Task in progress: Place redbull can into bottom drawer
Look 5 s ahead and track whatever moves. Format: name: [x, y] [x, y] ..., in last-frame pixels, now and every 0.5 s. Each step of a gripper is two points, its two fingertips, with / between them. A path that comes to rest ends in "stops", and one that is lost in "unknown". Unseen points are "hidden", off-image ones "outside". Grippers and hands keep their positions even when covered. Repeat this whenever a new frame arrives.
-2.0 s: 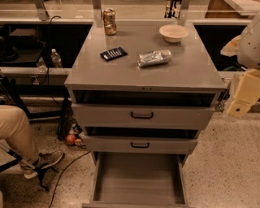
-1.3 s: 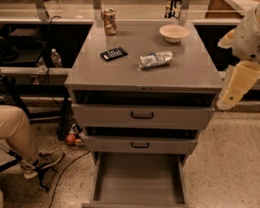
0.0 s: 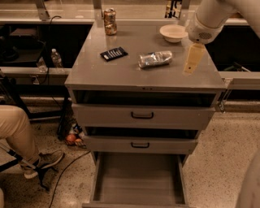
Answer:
silver redbull can: [156, 59] [155, 58] [155, 59] [155, 59] [155, 61] [154, 62] [156, 63] [166, 53] [181, 54] [191, 96] [191, 112]
white robot gripper with yellow fingers: [187, 75]/[186, 31] [174, 74]/[174, 34] [164, 73]/[164, 35] [156, 72]/[158, 38] [154, 73]/[156, 43] [152, 73]/[154, 49] [151, 70]/[153, 56] [161, 62]/[163, 45] [174, 64]/[177, 44] [181, 106]/[186, 85] [182, 122]/[187, 101]

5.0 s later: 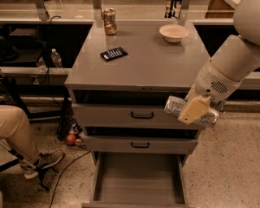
silver redbull can: [191, 112] [186, 133] [173, 157] [162, 175] [162, 176] [159, 178] [156, 180] [153, 184] [152, 182] [150, 179] [148, 178]
white robot gripper with yellow fingers: [182, 122]/[187, 101] [177, 142]/[182, 122] [164, 164]/[170, 147] [153, 180]/[160, 165] [153, 181]/[160, 166] [151, 183]/[158, 169] [149, 184]/[156, 172] [146, 187]/[153, 177] [145, 185]/[152, 176] [144, 181]/[150, 173] [142, 180]/[148, 172]

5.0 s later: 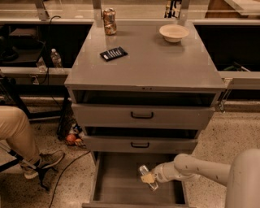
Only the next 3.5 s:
silver redbull can: [148, 178] [147, 180] [145, 182] [143, 185] [138, 187] [138, 188] [137, 188] [133, 190]
white robot gripper with yellow fingers: [142, 180]/[148, 172] [141, 182]/[147, 175] [139, 184]/[145, 177] [136, 186]/[143, 179] [131, 188]/[139, 182] [131, 188]/[139, 180] [130, 188]/[139, 178] [138, 186]/[146, 178]

